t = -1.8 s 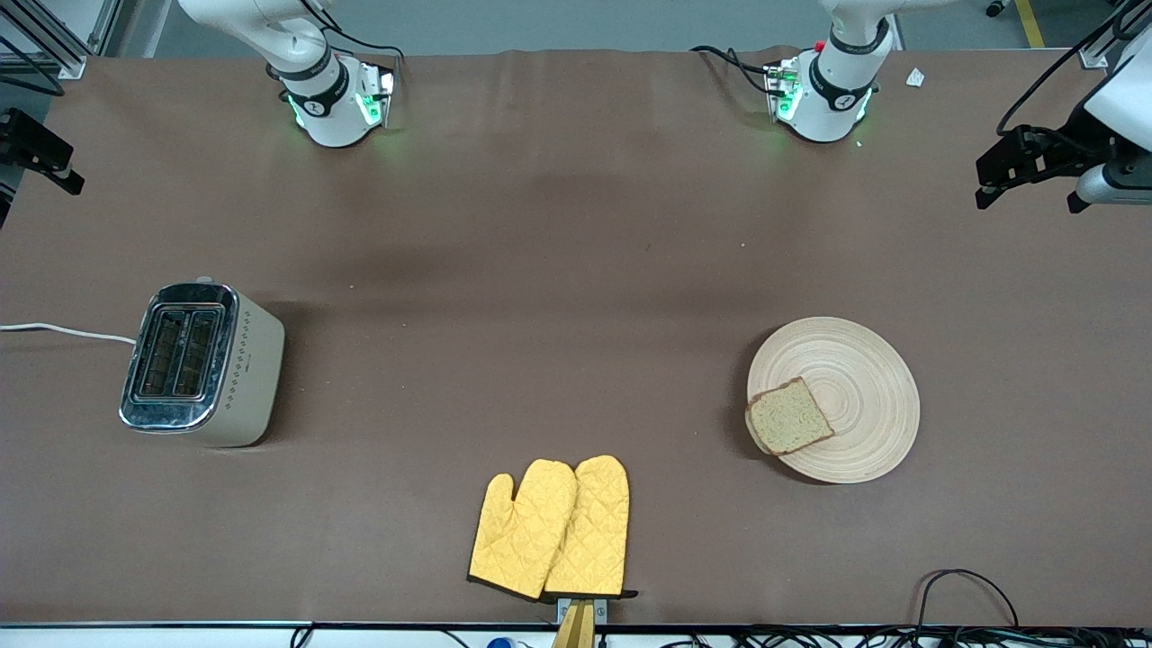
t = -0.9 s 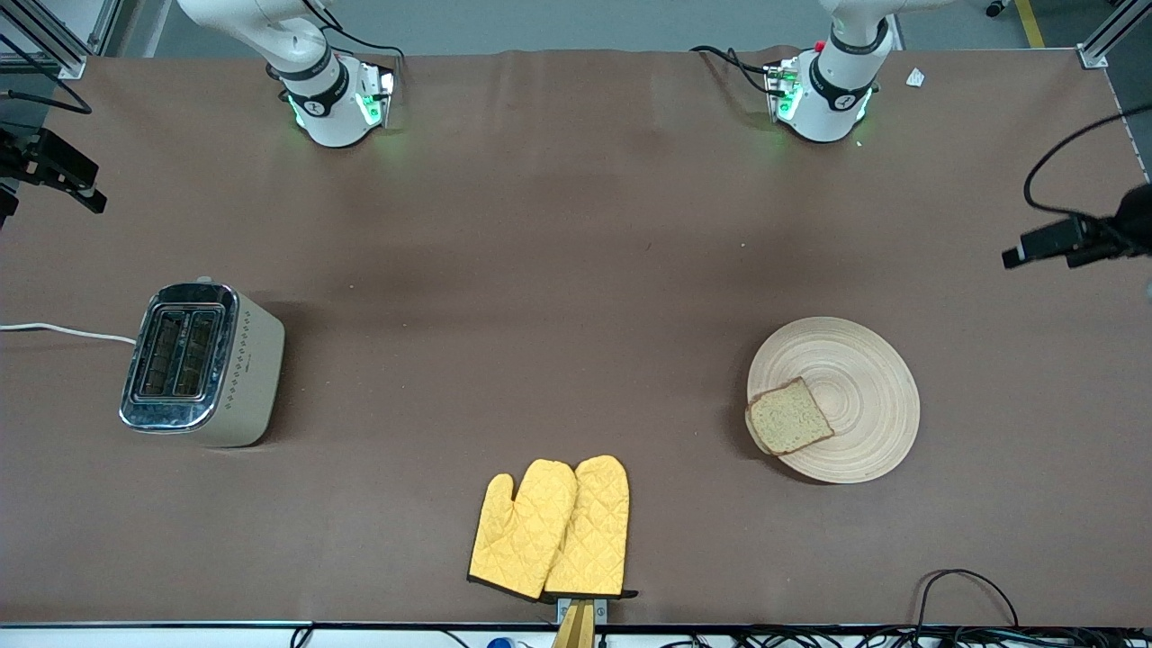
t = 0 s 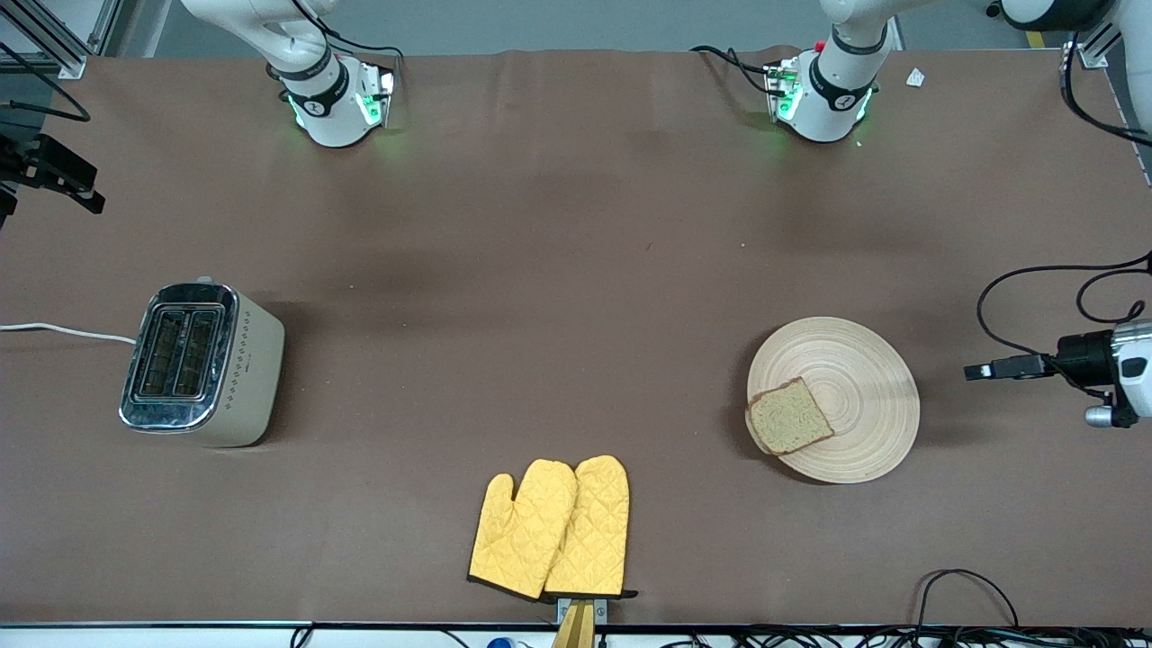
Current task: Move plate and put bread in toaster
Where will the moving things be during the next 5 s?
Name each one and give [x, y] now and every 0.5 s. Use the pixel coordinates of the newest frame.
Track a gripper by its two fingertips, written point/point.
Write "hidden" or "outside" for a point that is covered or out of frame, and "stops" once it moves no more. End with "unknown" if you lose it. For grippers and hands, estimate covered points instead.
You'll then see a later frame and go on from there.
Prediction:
round wooden plate: [833, 400] [833, 400] [833, 400] [832, 400] [813, 397] [722, 378] [622, 356] [570, 343] [550, 335] [536, 329] [536, 329]
slice of bread: [788, 418] [788, 418] [788, 416] [787, 415] [765, 409] [666, 384] [567, 361] [519, 349] [501, 338] [490, 331] [490, 331]
robot's left gripper: [967, 374]/[987, 373] [923, 384]/[931, 386] [906, 385]/[911, 387] [902, 387]/[904, 388] [894, 392]/[895, 393] [802, 384]/[803, 386] [693, 358]/[694, 360] [621, 332]/[623, 333] [607, 329]/[609, 331] [628, 364]/[644, 376] [728, 425]/[751, 430]
robot's right gripper: [17, 208]/[99, 207] [28, 210]/[110, 208] [36, 207]/[118, 204] [42, 202]/[122, 199] [44, 202]/[124, 199] [106, 233]/[173, 226] [207, 302]/[260, 298] [282, 332]/[334, 324] [346, 354]/[393, 348] [402, 346]/[447, 338] [417, 335]/[458, 330]

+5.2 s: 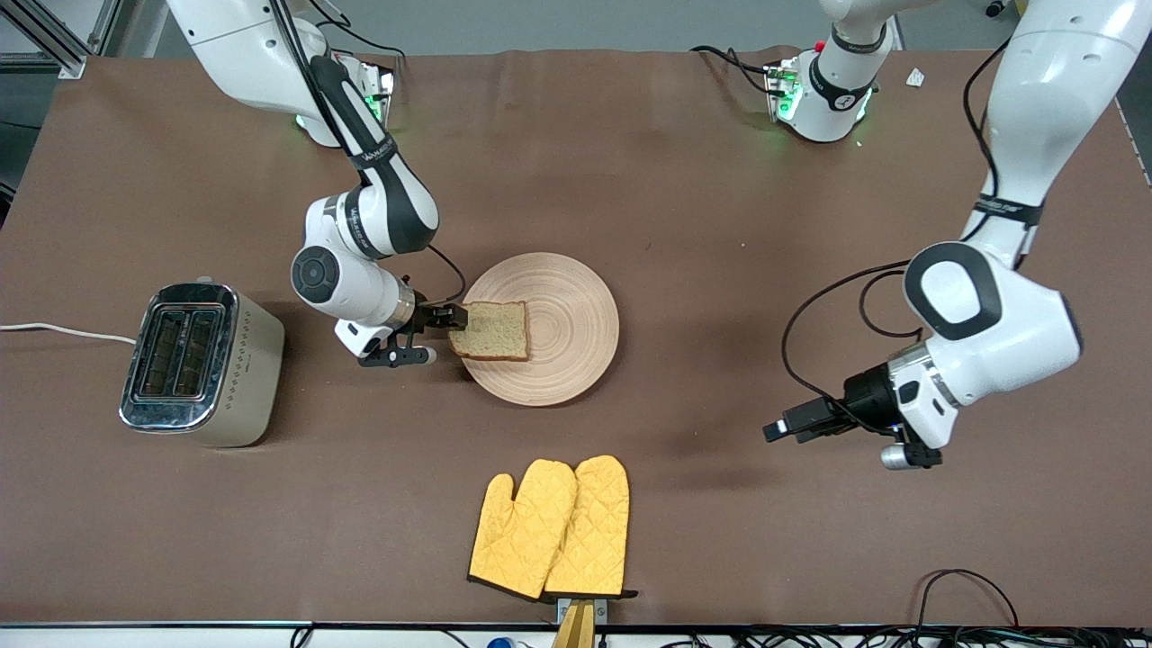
slice of bread: [490, 331] [490, 331] [490, 331] [490, 331] [489, 331] [481, 325] [386, 333] [261, 343] [193, 353] [175, 360] hidden
robot's left gripper: [768, 434]/[796, 436] [803, 419]/[843, 419] [872, 379]/[924, 378] [980, 281]/[1061, 273] [1021, 214]/[1108, 209] [993, 205]/[1073, 203] [984, 205]/[1063, 204] [984, 207]/[1063, 206] stops
robot's right gripper: [422, 328]/[461, 325] [438, 322]/[467, 321] [442, 323]/[466, 322] [442, 325]/[465, 324] [453, 324]/[457, 324] [451, 312]/[455, 312] [345, 311]/[349, 312] [206, 300]/[211, 301] [107, 303]/[113, 304] [120, 327]/[126, 328] [130, 333]/[135, 334]

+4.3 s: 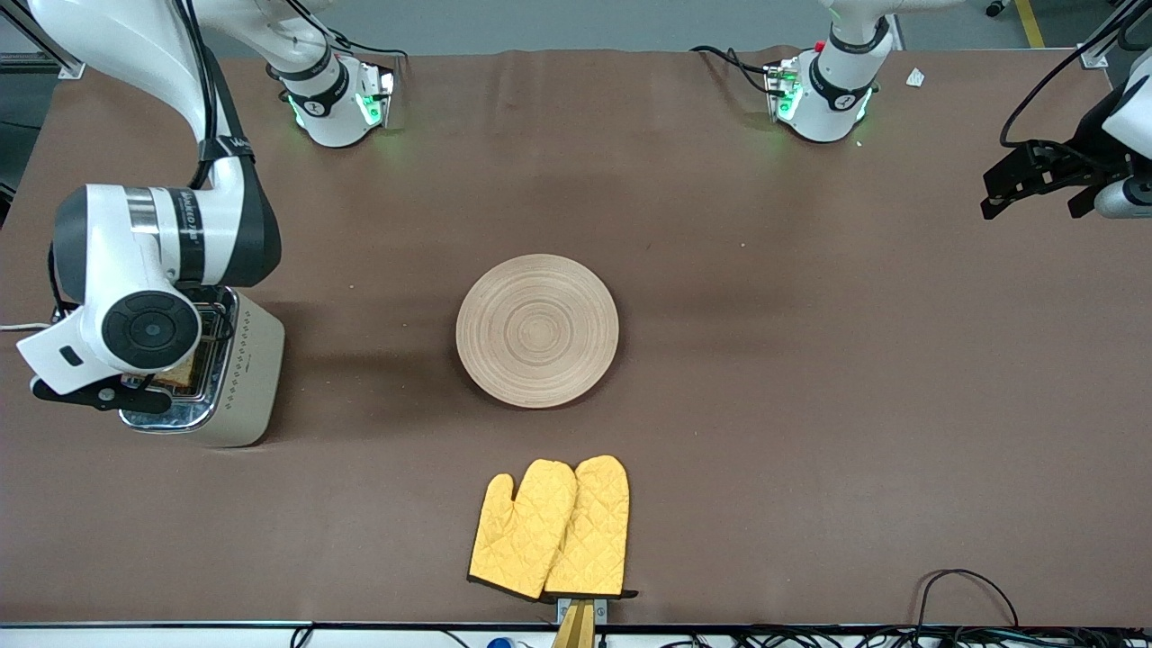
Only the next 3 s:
robot's right gripper: [111, 322]/[117, 323] [126, 333]/[132, 333] [152, 328]/[157, 329] [161, 341]/[168, 341] [140, 345]/[199, 350] [79, 329]/[139, 343] [58, 265]/[120, 274]

